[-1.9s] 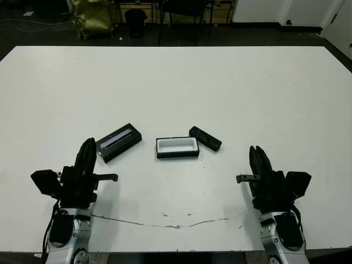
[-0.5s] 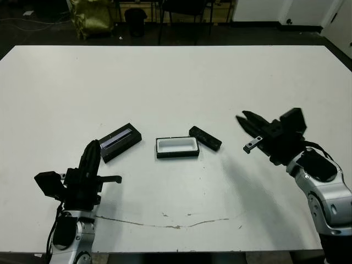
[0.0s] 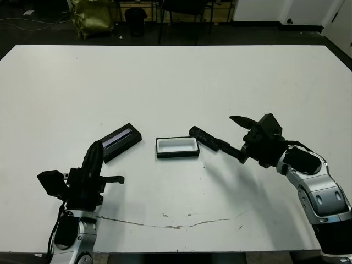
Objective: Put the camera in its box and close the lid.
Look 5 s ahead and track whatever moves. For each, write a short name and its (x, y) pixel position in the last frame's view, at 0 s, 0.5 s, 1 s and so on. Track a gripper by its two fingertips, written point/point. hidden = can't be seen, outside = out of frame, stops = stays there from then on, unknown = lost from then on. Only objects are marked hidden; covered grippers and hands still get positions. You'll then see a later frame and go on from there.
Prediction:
small black camera: (205, 139) (205, 139) (205, 139) (205, 139) (205, 139) (203, 139) (206, 139) (230, 129) (200, 133) (176, 136) (176, 137)
right gripper: (213, 140)/(229, 117) (209, 146)/(231, 120) (208, 147)/(226, 124) (206, 149)/(221, 127) (202, 150)/(216, 129) (198, 141)/(206, 134) (201, 140)/(208, 132) (225, 134)/(233, 124) (199, 139)/(203, 126) (178, 143)/(178, 128) (177, 144)/(177, 129)

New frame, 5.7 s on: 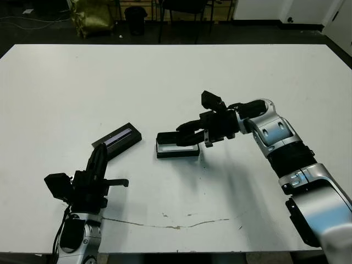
small black camera: (175, 137) (175, 141) (177, 143) (177, 144) (176, 144) (175, 144) (174, 144) (177, 145) stops
right gripper: (176, 144)/(176, 129) (176, 147)/(175, 133) (178, 148)/(177, 134) (180, 149)/(179, 135) (178, 150)/(177, 135) (175, 150)/(175, 135) (173, 151)/(173, 136) (169, 151)/(173, 119) (177, 140)/(183, 106) (198, 112)/(216, 85) (226, 115)/(242, 108)

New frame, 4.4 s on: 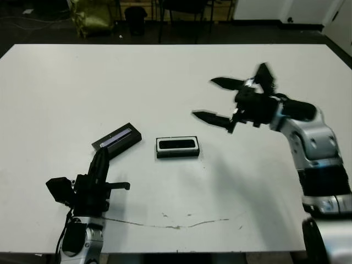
left gripper: (102, 147)/(107, 147) (98, 146)/(103, 146) (86, 126)/(91, 127) (84, 109)/(101, 121) (94, 111)/(118, 136) (101, 123)/(123, 146) (101, 126)/(123, 148) (101, 128)/(124, 150) (100, 133)/(123, 152) (98, 134)/(121, 154) (100, 135)/(121, 154)
right gripper: (191, 112)/(210, 80) (222, 112)/(240, 104) (239, 127)/(249, 124) (248, 132)/(254, 131) (244, 127)/(250, 126) (242, 127)/(248, 126) (241, 130)/(247, 128) stops

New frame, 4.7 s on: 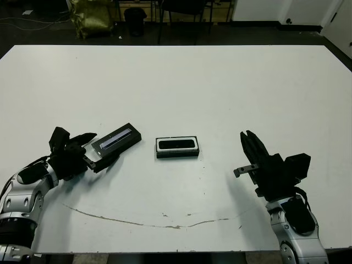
black box lid with purple stripe: (117, 142) (118, 142) (120, 136) (126, 108) (137, 83) (175, 115) (181, 131) (183, 137) stops
left gripper: (97, 134)/(120, 155) (103, 136)/(121, 154) (107, 133)/(123, 149) (109, 108)/(129, 125) (116, 86)/(138, 104) (157, 107)/(170, 135) (165, 118)/(174, 145) (168, 123)/(174, 148) (170, 127)/(174, 152) (170, 127)/(174, 152) (171, 125)/(175, 149)

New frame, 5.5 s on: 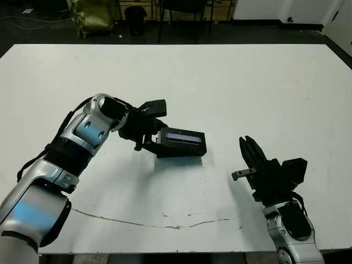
black box lid with purple stripe: (182, 142) (182, 141) (181, 142) (179, 143) (178, 144) (178, 144) (177, 144) (176, 144) stops
left gripper: (169, 128)/(173, 151) (170, 127)/(173, 151) (168, 128)/(172, 152) (165, 131)/(169, 153) (164, 131)/(167, 153) (163, 131)/(167, 153) (162, 131)/(166, 153) (161, 131)/(165, 153) (160, 132)/(164, 153) (159, 134)/(164, 155) (158, 135)/(163, 157)

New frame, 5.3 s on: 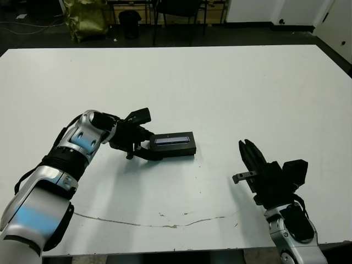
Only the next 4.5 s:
left gripper: (157, 136)/(163, 158) (151, 131)/(156, 157) (144, 127)/(149, 156) (137, 122)/(142, 155) (146, 118)/(151, 135) (155, 114)/(159, 114) (167, 126)/(171, 126) (170, 130)/(174, 130) (161, 123)/(165, 123) (152, 116)/(156, 116)

